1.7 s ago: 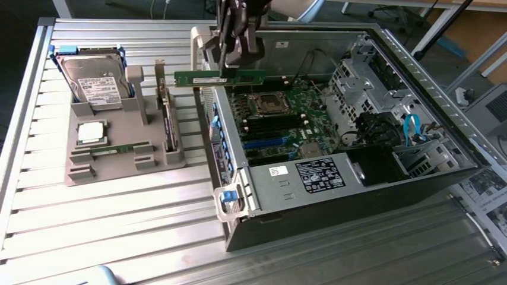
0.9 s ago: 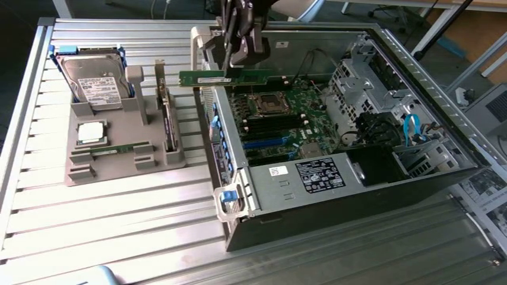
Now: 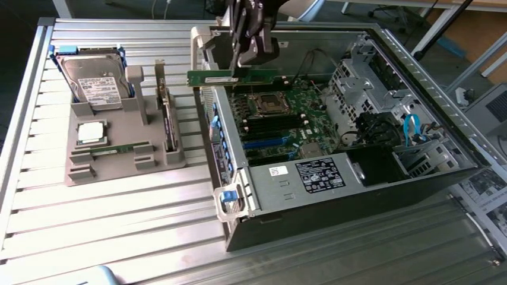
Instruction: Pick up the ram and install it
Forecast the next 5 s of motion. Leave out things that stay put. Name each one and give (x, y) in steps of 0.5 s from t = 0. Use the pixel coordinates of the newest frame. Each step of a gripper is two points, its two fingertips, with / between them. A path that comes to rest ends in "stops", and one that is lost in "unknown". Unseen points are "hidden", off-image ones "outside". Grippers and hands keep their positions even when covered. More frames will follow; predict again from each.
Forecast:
green RAM stick: (232, 78) (236, 78) (239, 77) (242, 77) (246, 77) (250, 77) (253, 77) (256, 77) (258, 76) (261, 76) (263, 76)
gripper: (240, 73)/(240, 74) (243, 73)/(244, 74) (247, 73)/(248, 74) (250, 73)/(251, 74) (253, 73)/(254, 74) (257, 72)/(258, 73) (260, 72)/(261, 73) (263, 72)/(263, 73) (266, 72)/(266, 73) (267, 72)/(268, 73) (270, 72)/(271, 73)

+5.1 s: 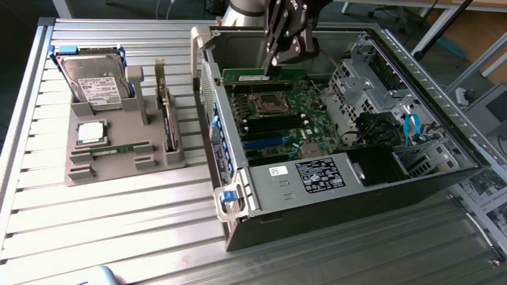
green RAM stick: (264, 76) (266, 76) (269, 76) (271, 76) (274, 76) (278, 75) (281, 75) (283, 75) (286, 75) (289, 75) (292, 75)
gripper: (271, 72)/(271, 73) (274, 72)/(274, 73) (276, 72)/(277, 73) (279, 71)/(279, 72) (282, 71)/(282, 72) (285, 71)/(285, 72) (288, 71)/(288, 72) (290, 71)/(291, 72) (293, 71)/(293, 72) (296, 70)/(297, 71) (300, 70)/(301, 71)

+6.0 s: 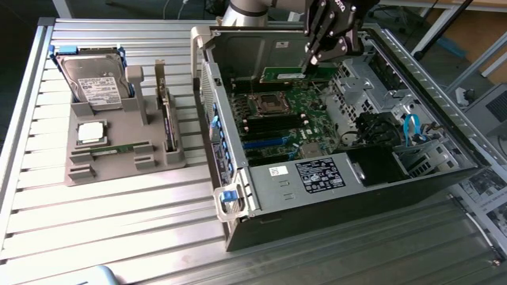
green RAM stick: (299, 74) (303, 74) (306, 74) (308, 74) (311, 74) (314, 74) (317, 74) (320, 73) (322, 73) (325, 73) (328, 73)
gripper: (308, 70)/(308, 71) (311, 70)/(312, 71) (314, 70)/(315, 71) (316, 69)/(317, 70) (319, 69)/(319, 70) (322, 69)/(322, 70) (325, 69)/(326, 70) (327, 69)/(328, 70) (330, 69)/(330, 70) (332, 69)/(333, 70) (336, 68)/(336, 69)

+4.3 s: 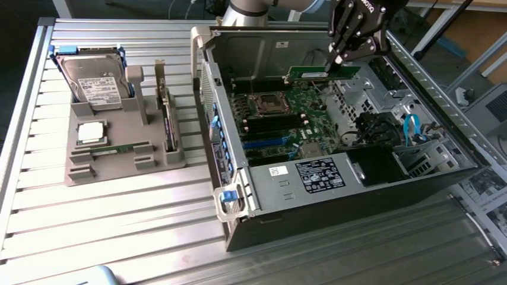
green RAM stick: (323, 73) (327, 73) (329, 73) (332, 73) (334, 73) (337, 73) (341, 72) (345, 71) (348, 70) (350, 68) (352, 67)
gripper: (331, 69)/(332, 70) (335, 69)/(335, 69) (338, 68)/(338, 69) (340, 68)/(340, 69) (342, 68)/(343, 69) (345, 68)/(346, 69) (349, 68)/(350, 69) (354, 67)/(355, 68) (358, 65)/(358, 66) (360, 63)/(361, 64) (361, 62)/(362, 62)

